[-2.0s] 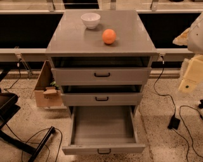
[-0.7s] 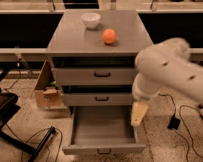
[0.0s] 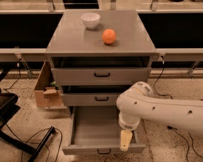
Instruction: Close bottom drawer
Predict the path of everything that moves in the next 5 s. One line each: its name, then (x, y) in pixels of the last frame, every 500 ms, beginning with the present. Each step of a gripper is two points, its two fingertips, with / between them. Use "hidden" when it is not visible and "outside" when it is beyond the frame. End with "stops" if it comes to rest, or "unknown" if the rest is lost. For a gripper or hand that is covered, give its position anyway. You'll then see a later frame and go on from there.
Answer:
robot gripper with yellow fingers: (124, 151)/(125, 144) (123, 154)/(125, 148) (122, 161)/(124, 155) (123, 161)/(124, 158) (123, 161)/(124, 161) (124, 161)/(125, 161) (124, 161)/(125, 161) (124, 161)/(125, 161) (125, 161)/(125, 161) (125, 161)/(126, 161) (125, 161)/(126, 158)

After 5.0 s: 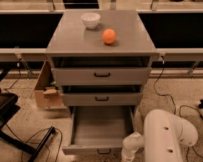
grey drawer with black handle: (103, 130) (103, 129) (103, 128) (103, 127) (103, 126) (103, 124) (103, 123) (103, 121) (103, 120) (103, 118) (103, 116)
robot gripper with yellow fingers: (125, 161)/(126, 158) (125, 160)/(124, 155) (124, 158)/(124, 153) (124, 156)/(124, 151) (124, 153)/(124, 149) (124, 151)/(124, 146) (125, 150)/(124, 146) (125, 146)/(125, 142) (125, 144)/(125, 139) (125, 141)/(125, 136) (126, 136)/(125, 132)

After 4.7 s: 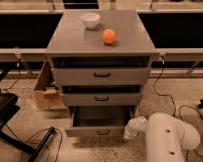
grey drawer with black handle: (103, 117) (103, 115) (102, 113) (102, 111) (102, 110) (102, 109) stops
robot gripper with yellow fingers: (125, 139)/(125, 135) (126, 135)/(125, 131) (125, 133)/(124, 129) (123, 131)/(122, 127) (123, 129)/(122, 125) (123, 127)/(122, 123) (123, 125)/(122, 122) (123, 124)/(122, 121) (124, 126)/(122, 121) (124, 128)/(122, 120) (124, 129)/(122, 119)

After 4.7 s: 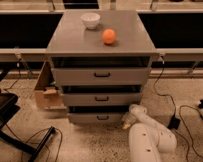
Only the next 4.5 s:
robot gripper with yellow fingers: (124, 128)/(122, 120) (124, 129)/(122, 119) (124, 129)/(122, 119) (127, 127)/(125, 118) (136, 122)/(133, 114) (141, 116)/(138, 111) (142, 109)/(139, 105) (142, 108)/(139, 104) (146, 109)/(145, 104) (155, 115)/(154, 109)

